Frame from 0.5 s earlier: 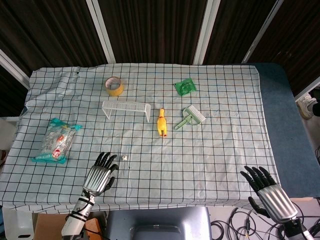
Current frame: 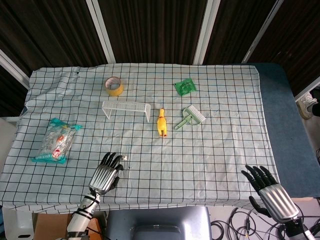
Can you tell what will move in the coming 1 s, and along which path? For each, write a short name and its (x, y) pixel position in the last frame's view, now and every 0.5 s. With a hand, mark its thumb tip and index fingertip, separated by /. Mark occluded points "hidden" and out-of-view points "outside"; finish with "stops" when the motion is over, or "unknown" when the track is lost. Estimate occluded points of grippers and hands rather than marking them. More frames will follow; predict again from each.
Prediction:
small black-and-white soccer ball: (125, 158) (125, 157) (138, 109)
left robot hand: (118, 178)/(123, 169) (119, 169)/(123, 160) (110, 152)/(113, 128)

